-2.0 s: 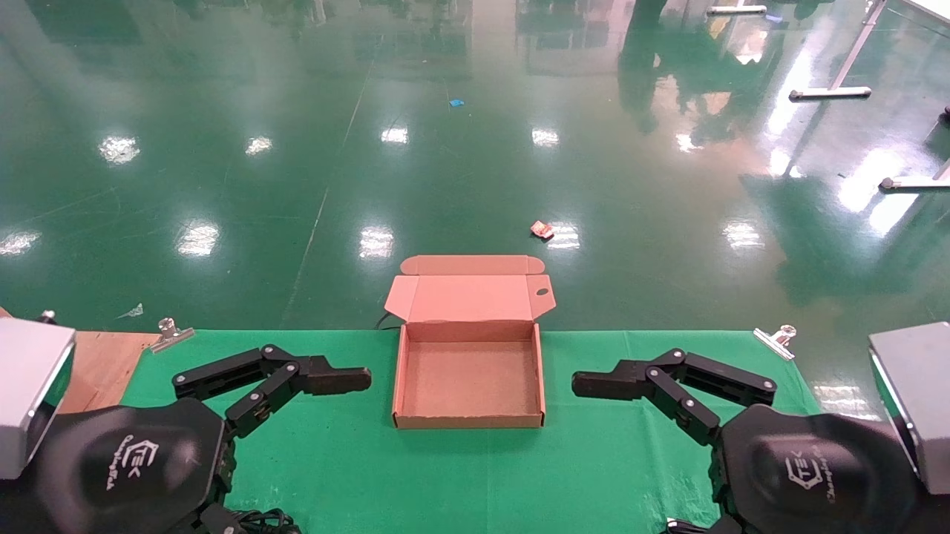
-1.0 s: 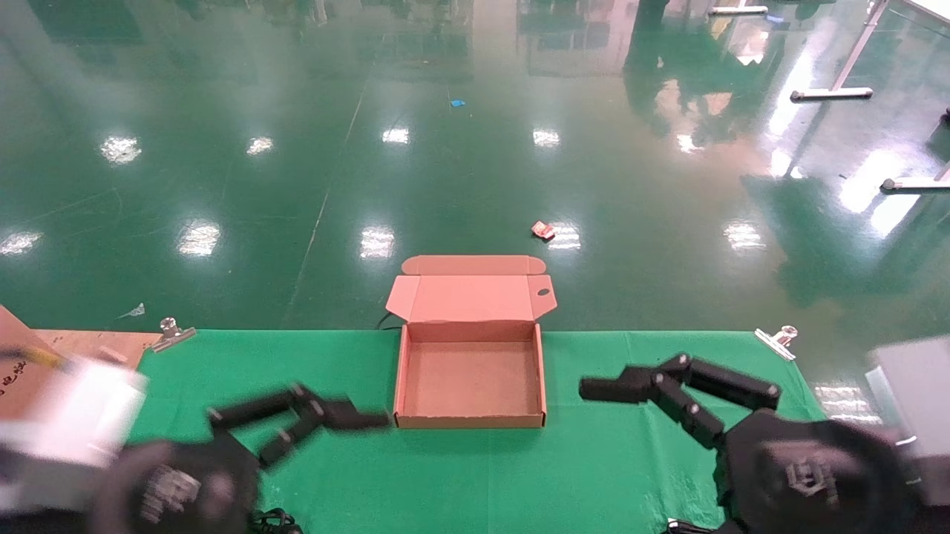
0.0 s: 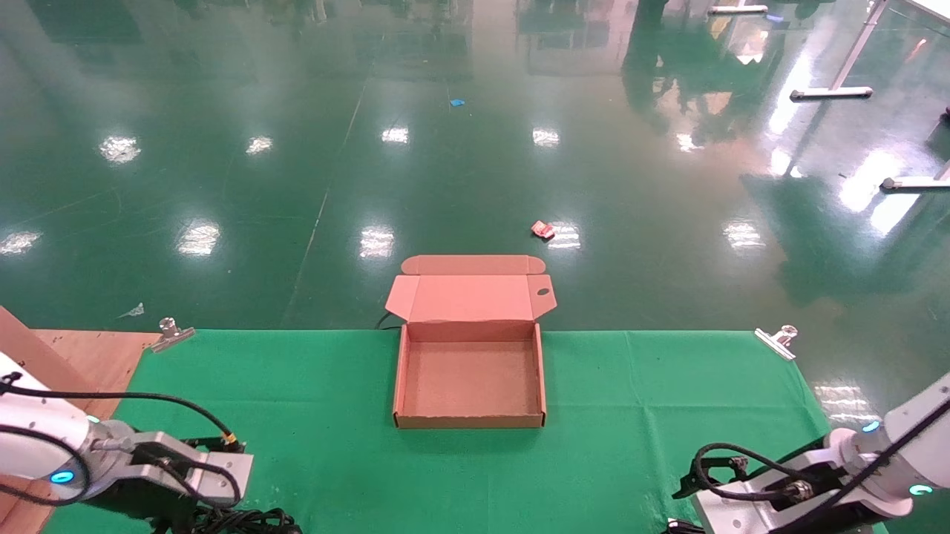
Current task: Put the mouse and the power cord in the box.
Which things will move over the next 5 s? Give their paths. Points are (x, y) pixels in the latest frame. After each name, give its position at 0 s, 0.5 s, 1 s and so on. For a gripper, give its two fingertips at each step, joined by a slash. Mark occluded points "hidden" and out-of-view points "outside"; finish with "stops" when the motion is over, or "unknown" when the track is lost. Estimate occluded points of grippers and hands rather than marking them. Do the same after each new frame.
black bundled power cord: (255, 525) (255, 525) (255, 525) (255, 525) (255, 525) (252, 528) (257, 491) (262, 454) (309, 350) (372, 323) (437, 296)
black wired mouse: (695, 530) (695, 530) (695, 530) (695, 530) (695, 530) (695, 530) (701, 514) (707, 499) (592, 409) (574, 379) (577, 361)
robot's left gripper: outside/(257, 493) outside/(266, 503) outside/(260, 502) outside/(260, 498) outside/(259, 502) outside/(263, 519) outside/(265, 529) (272, 489)/(276, 479) (327, 363)/(331, 354) (393, 314)/(398, 304) (441, 295)/(444, 286)
robot's right gripper: outside/(680, 509) outside/(705, 472) outside/(709, 495) outside/(711, 504) outside/(708, 512) outside/(710, 533) outside (694, 514)/(691, 508) (633, 406)/(630, 400) (587, 340)/(585, 335) (585, 334)/(583, 328)

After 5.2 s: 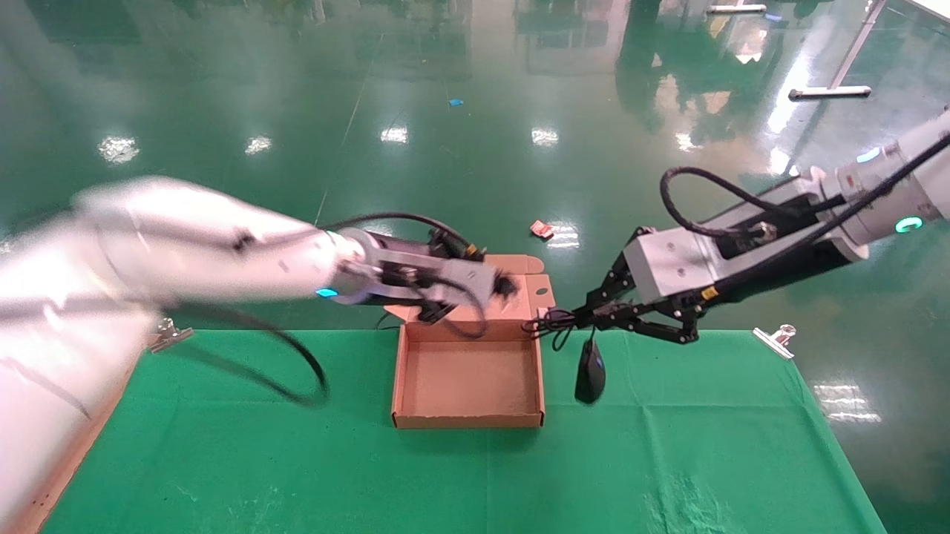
black bundled power cord: (463, 286) (480, 327) (482, 360) (487, 366) (492, 371) (497, 377) stops
black wired mouse: (583, 357) (605, 389) (594, 399) (552, 399) (511, 392) (469, 384) (453, 386) (453, 395) stops
robot's left gripper: (468, 287)/(469, 278) (489, 339)/(489, 331) (489, 356)/(490, 346) (485, 354)/(485, 329) (422, 338)/(415, 290) (365, 356)/(353, 295) (362, 362)/(347, 299) (362, 362)/(348, 300) (376, 372)/(360, 307) (394, 391)/(375, 319) (397, 422)/(380, 335)
robot's right gripper: (589, 340)/(587, 335) (617, 368)/(614, 363) (612, 384)/(610, 379) (570, 364)/(568, 359) (503, 302)/(502, 297) (457, 330)/(456, 325) (454, 363)/(453, 359) (457, 366)/(456, 355) (450, 390)/(450, 359) (450, 417)/(462, 357) (478, 434)/(496, 356)

